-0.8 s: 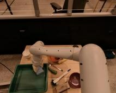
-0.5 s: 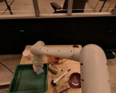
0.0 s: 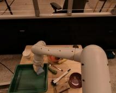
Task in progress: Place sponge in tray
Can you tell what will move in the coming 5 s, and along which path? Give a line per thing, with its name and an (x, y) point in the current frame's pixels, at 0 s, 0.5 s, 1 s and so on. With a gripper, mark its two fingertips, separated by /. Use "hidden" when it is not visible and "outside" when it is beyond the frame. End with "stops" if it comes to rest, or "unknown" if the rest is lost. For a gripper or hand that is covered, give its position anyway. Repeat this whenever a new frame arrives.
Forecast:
blue sponge: (39, 71) (38, 71) (38, 72) (39, 73) stops
robot's right gripper: (39, 71)/(37, 72) (42, 68)/(33, 75) (43, 68)/(32, 75) stops

